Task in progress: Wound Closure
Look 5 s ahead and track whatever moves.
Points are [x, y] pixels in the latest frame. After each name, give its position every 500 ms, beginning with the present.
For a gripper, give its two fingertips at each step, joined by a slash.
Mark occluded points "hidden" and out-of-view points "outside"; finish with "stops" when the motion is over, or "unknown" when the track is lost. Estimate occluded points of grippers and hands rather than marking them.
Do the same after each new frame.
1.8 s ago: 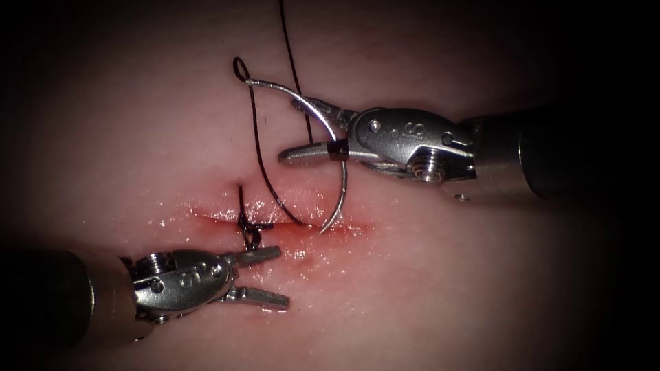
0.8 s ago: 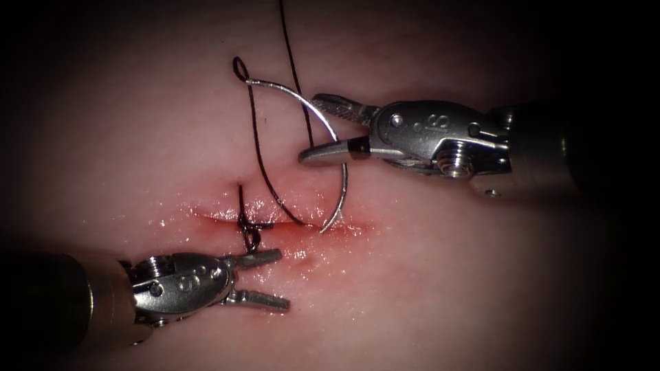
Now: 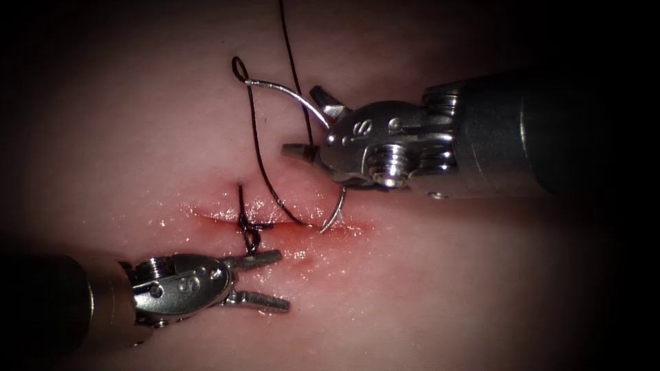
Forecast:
curved suture needle: [322, 136] [322, 136] [322, 136] [322, 136] [319, 138] [319, 133] [330, 120] [368, 134] [374, 171] [361, 177] [356, 180]
black suture thread: [271, 115] [271, 115] [271, 115] [271, 115] [268, 117] [260, 116] [258, 111] [266, 111] [283, 112] [297, 107] [296, 106]
left gripper: [280, 256]/[289, 307] [280, 258]/[289, 309] [280, 259]/[289, 310] [280, 259]/[289, 310] [280, 259]/[289, 310] [280, 259]/[289, 310] [282, 259]/[290, 310] [288, 259]/[297, 309] [303, 235]/[312, 288] [310, 216]/[321, 269] [306, 212]/[317, 264]
right gripper: [312, 90]/[283, 149] [325, 77]/[293, 133] [329, 68]/[296, 122] [321, 69]/[289, 123] [308, 81]/[285, 119] [293, 81]/[283, 100] [292, 61]/[282, 83] [321, 69]/[312, 93] [332, 93]/[328, 118] [325, 92]/[324, 115] [322, 93]/[320, 116]

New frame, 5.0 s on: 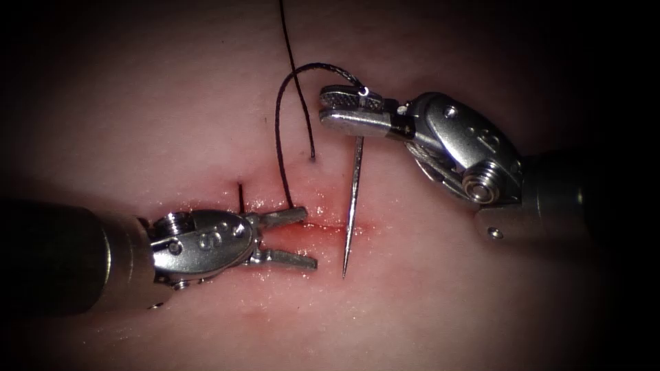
curved suture needle: [356, 180] [358, 180] [359, 189] [361, 193] [363, 193] [349, 197] [328, 176] [312, 158] [313, 171] [307, 176] [304, 198]
black suture thread: [296, 106] [299, 107] [307, 111] [314, 118] [312, 122] [296, 121] [278, 119] [265, 119] [263, 124] [260, 128] [262, 137]
left gripper: [306, 212]/[317, 264] [297, 222]/[301, 248] [302, 219]/[302, 230] [307, 227]/[306, 233] [300, 239]/[296, 245] [290, 228]/[293, 249] [287, 223]/[292, 250] [286, 222]/[292, 251] [286, 221]/[291, 251] [287, 218]/[290, 251] [286, 214]/[289, 250]
right gripper: [322, 93]/[320, 116] [323, 93]/[321, 116] [324, 102]/[323, 126] [326, 106]/[325, 129] [329, 105]/[328, 130] [312, 113]/[311, 136] [294, 99]/[291, 122] [281, 89]/[275, 110] [276, 105]/[270, 128] [269, 110]/[264, 134] [265, 145]/[260, 169]

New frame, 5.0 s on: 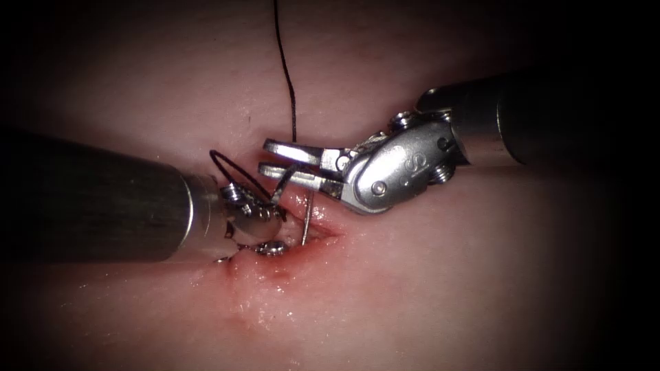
curved suture needle: [304, 198] [300, 211] [312, 210] [317, 206] [318, 203] [319, 200] [321, 197] [320, 192] [315, 185] [319, 177] [324, 168]
black suture thread: [262, 137] [257, 141] [261, 141] [265, 139] [264, 138] [266, 133] [268, 127] [268, 122] [266, 118] [269, 113] [273, 108]
left gripper: [286, 214]/[289, 250] [280, 209]/[285, 249] [250, 177]/[269, 263] [244, 170]/[271, 268] [265, 229]/[286, 307] [283, 261]/[301, 330] [299, 283]/[315, 347] [308, 297]/[322, 357] [307, 298]/[321, 357] [304, 301]/[316, 361] [300, 305]/[311, 364]
right gripper: [265, 145]/[260, 169] [258, 161]/[251, 185] [281, 156]/[272, 177] [286, 152]/[276, 173] [285, 149]/[276, 170] [287, 143]/[278, 163] [291, 137]/[282, 155] [291, 130]/[282, 147] [285, 121]/[276, 140] [292, 112]/[284, 129] [303, 104]/[294, 117]

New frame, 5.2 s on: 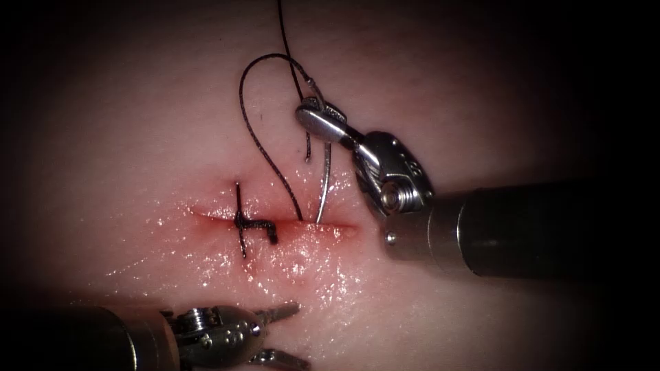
curved suture needle: [326, 165] [317, 169] [308, 174] [302, 181] [298, 190] [295, 202] [292, 220] [289, 242] [289, 260] [296, 264] [308, 271]
black suture thread: [275, 106] [270, 111] [265, 115] [263, 120] [261, 125] [259, 130] [257, 137] [255, 145] [255, 153] [269, 147] [287, 140]
left gripper: [298, 306]/[308, 366] [295, 307]/[305, 367] [291, 308]/[302, 368] [290, 311]/[300, 369] [289, 316]/[297, 370] [288, 322]/[291, 370] [283, 326]/[283, 370] [275, 328]/[272, 370] [269, 332]/[261, 370] [268, 331]/[259, 370] [250, 308]/[258, 370]
right gripper: [307, 100]/[298, 112] [295, 116]/[287, 124] [283, 131]/[277, 136] [278, 144]/[271, 149] [272, 156]/[266, 161] [268, 168]/[262, 173] [264, 187]/[259, 192] [261, 211]/[256, 215] [258, 231]/[253, 235] [264, 233]/[259, 239] [286, 227]/[279, 234]

